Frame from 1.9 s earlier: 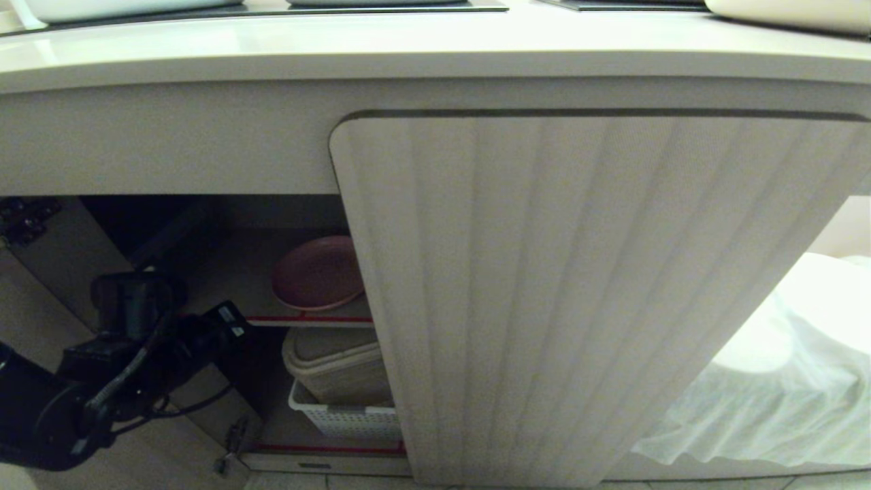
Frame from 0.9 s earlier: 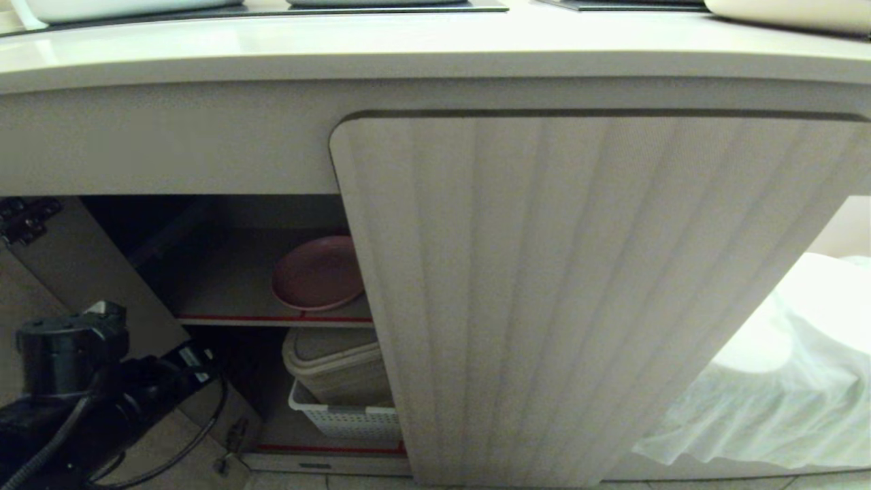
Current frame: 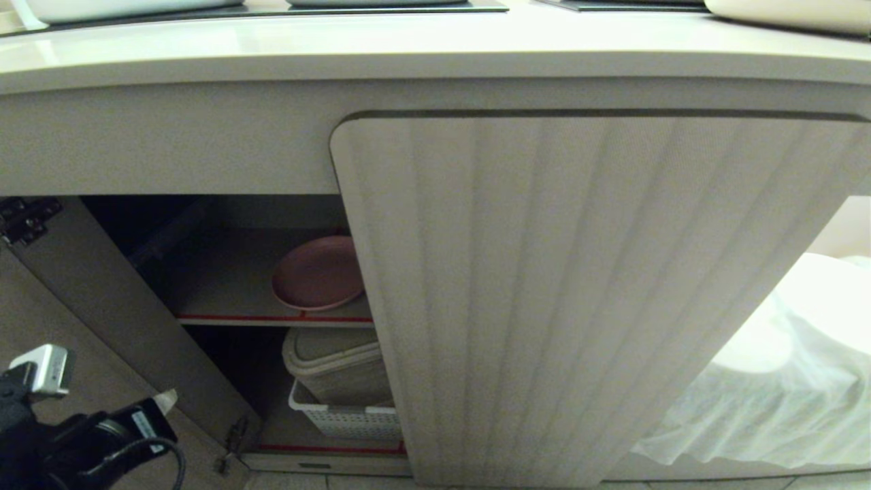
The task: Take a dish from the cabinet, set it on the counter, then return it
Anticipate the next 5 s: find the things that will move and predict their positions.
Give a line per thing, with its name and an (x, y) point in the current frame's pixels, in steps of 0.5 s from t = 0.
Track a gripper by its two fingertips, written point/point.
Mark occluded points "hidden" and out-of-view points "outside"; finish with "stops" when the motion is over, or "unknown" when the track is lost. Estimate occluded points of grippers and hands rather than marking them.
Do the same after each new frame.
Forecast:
ribbed beige cabinet door: (75, 384) (75, 384) (75, 384) (75, 384) (75, 384) (75, 384) (75, 384) (75, 384) (75, 383) (82, 350) (97, 314)
robot's left gripper: (160, 393)/(162, 392) (134, 418)/(136, 418) (94, 484)/(97, 483) outside outside outside stops

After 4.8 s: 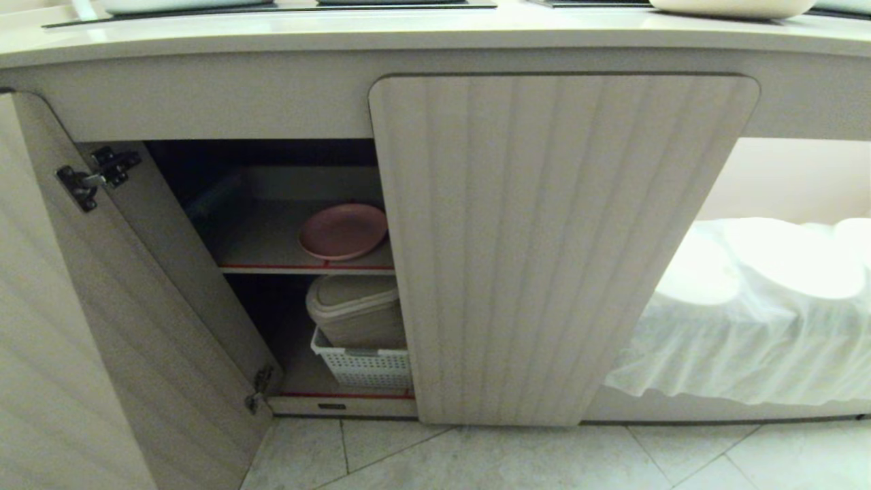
ribbed beige cabinet door: (88, 324) (104, 307) (107, 302) (107, 302) (107, 302) (107, 302) (108, 302) (112, 302) (136, 299) stops

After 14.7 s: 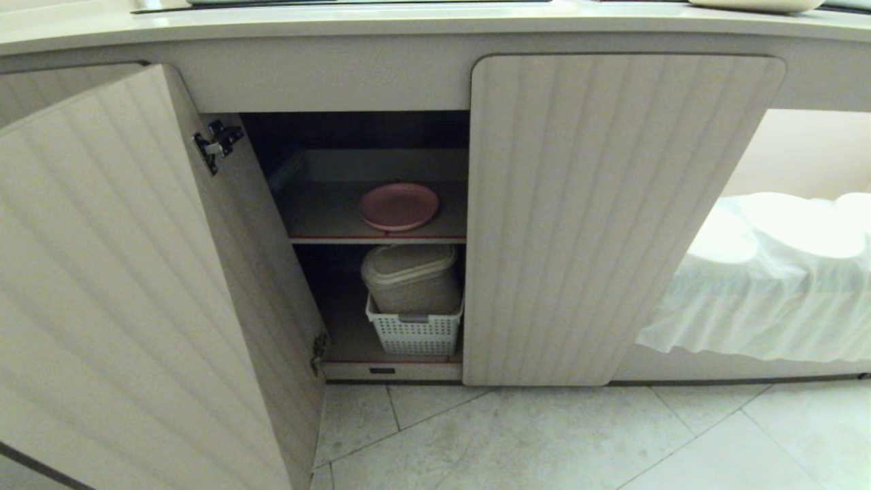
ribbed beige cabinet door: (143, 299) (144, 299) (147, 298) (151, 294) (156, 289) (161, 284) (166, 282) (175, 280) (188, 278) (207, 276) (241, 274)
robot's left gripper: outside outside outside outside (36, 315)/(39, 314) (75, 319)/(77, 319) (96, 319)/(98, 319) (116, 321)/(118, 321) (138, 303)/(140, 302) (171, 292)/(174, 292) (204, 279)/(207, 279)

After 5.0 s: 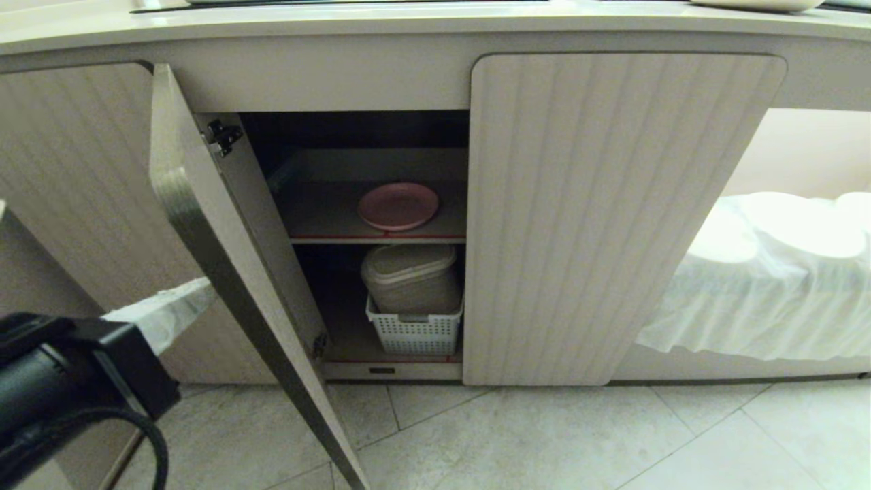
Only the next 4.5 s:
ribbed beige cabinet door: (241, 274) (296, 263) (319, 253) (333, 242) (340, 231) (344, 223) (345, 217) (347, 211) stops
robot's left gripper: (204, 279)/(207, 279) (245, 256)/(248, 256) (289, 227)/(292, 227) (356, 191)/(359, 191) (409, 167)/(412, 167) (431, 155)/(434, 155) (416, 136)/(419, 136) (409, 128)/(411, 127) (406, 128)/(408, 128) (397, 126)/(399, 125)

